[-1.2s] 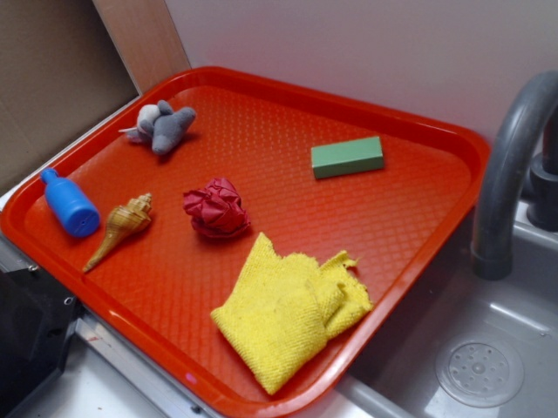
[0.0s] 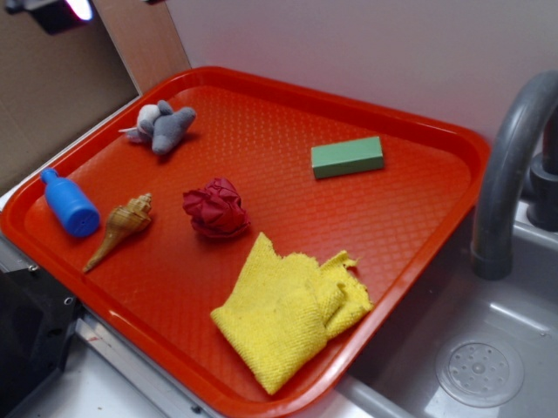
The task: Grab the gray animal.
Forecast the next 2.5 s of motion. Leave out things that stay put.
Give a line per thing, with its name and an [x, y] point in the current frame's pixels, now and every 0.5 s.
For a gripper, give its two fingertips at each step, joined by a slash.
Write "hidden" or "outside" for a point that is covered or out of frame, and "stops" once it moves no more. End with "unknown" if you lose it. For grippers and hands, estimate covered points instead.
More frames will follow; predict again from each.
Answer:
robot's right gripper: [89, 17]/outside [125, 57]/[189, 33] [125, 84]/[184, 65] [127, 109]/[183, 92] [141, 128]/[194, 111] [160, 122]/[195, 115]

